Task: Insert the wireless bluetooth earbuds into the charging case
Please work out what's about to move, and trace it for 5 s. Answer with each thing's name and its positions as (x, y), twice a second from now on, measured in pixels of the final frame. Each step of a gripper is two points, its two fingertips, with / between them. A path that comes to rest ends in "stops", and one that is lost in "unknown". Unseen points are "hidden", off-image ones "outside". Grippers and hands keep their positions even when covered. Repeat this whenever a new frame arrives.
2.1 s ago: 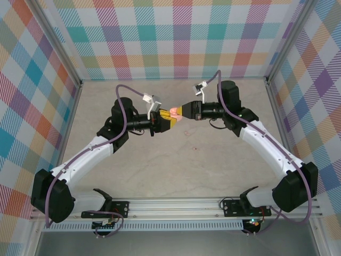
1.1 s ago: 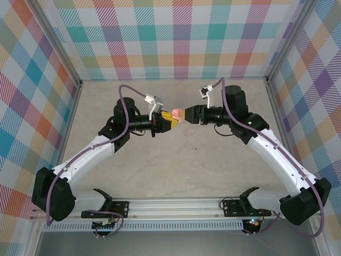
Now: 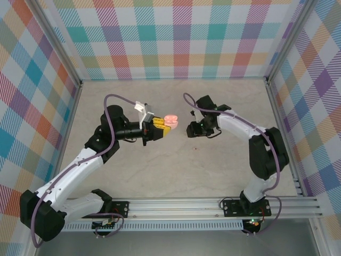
robot's right gripper: (189, 135)/(197, 134) (183, 132)/(189, 130) (184, 133)/(190, 131) (187, 130)/(193, 129) (186, 133)/(192, 131) (187, 133)/(192, 132) (189, 133)/(192, 132) (193, 130)/(196, 130) (192, 121)/(195, 121) (190, 115)/(192, 115) (183, 117)/(185, 116)

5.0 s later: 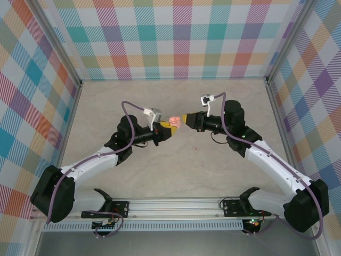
robot's right gripper: (183, 117)/(185, 116) (180, 118)/(182, 117) (179, 118)/(181, 117) (177, 119)/(180, 118) (177, 119)/(180, 118) (177, 120)/(180, 118) (177, 121)/(181, 119) (179, 121)/(183, 119) (179, 121)/(182, 119) (177, 123)/(181, 120) (180, 123)/(184, 121)

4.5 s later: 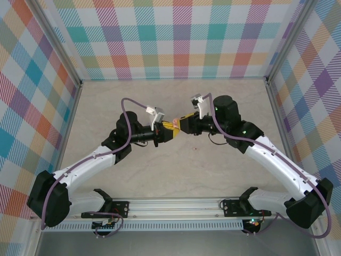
robot's right gripper: (177, 123)/(181, 120) (180, 123)/(184, 121) (178, 123)/(181, 122) (178, 126)/(180, 124) (176, 130)/(182, 125) (177, 126)/(184, 120) (185, 119)/(189, 116) (183, 123)/(187, 121) (191, 119)/(197, 116) (199, 143)/(206, 142) (195, 152)/(203, 151)

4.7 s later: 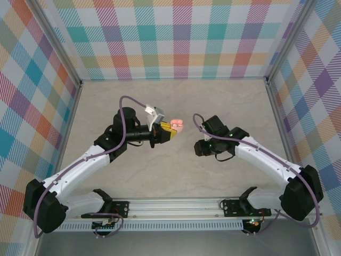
robot's right gripper: (198, 150)/(205, 149) (195, 155)/(203, 154) (193, 153)/(200, 152) (192, 150)/(199, 149) (189, 148)/(197, 145) (193, 149)/(199, 147) (197, 147)/(201, 146) stops

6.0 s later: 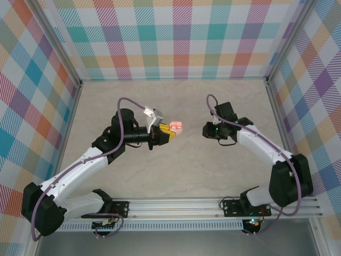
pink earbud: hidden hidden (189, 123) (183, 125) (180, 126) (179, 126) (179, 126) (179, 126) (179, 125) stops
robot's right gripper: (204, 133)/(207, 133) (196, 119)/(199, 120) (190, 117)/(192, 117) (181, 121)/(183, 121) (178, 121)/(180, 121) (177, 122)/(179, 121) (177, 123)/(180, 122) (176, 124)/(180, 123) (177, 122)/(183, 120) (186, 120)/(192, 119) (188, 119)/(193, 119)

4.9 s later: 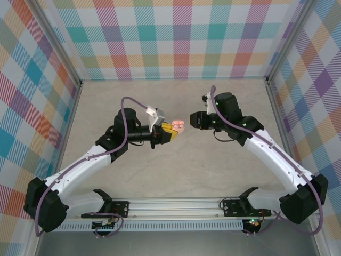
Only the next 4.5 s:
pink charging case: (178, 127) (178, 127) (179, 127) (179, 127) (179, 127) (180, 128) (180, 128) (181, 129) (181, 131) (180, 136)
robot's left gripper: (176, 131)/(177, 133) (176, 131)/(177, 134) (177, 131)/(177, 134) (177, 131)/(177, 134) (177, 130)/(178, 132) (178, 131)/(179, 133) (178, 131)/(179, 133) (179, 132)/(180, 133) (179, 134)/(181, 135) (178, 140)/(180, 140)
robot's right gripper: (190, 119)/(195, 119) (183, 118)/(187, 118) (183, 120)/(186, 120) (183, 121)/(186, 119) (183, 121)/(186, 120) (184, 124)/(187, 122) (185, 124)/(188, 123) (186, 125)/(189, 125) (186, 136)/(189, 135) (188, 145)/(191, 146)

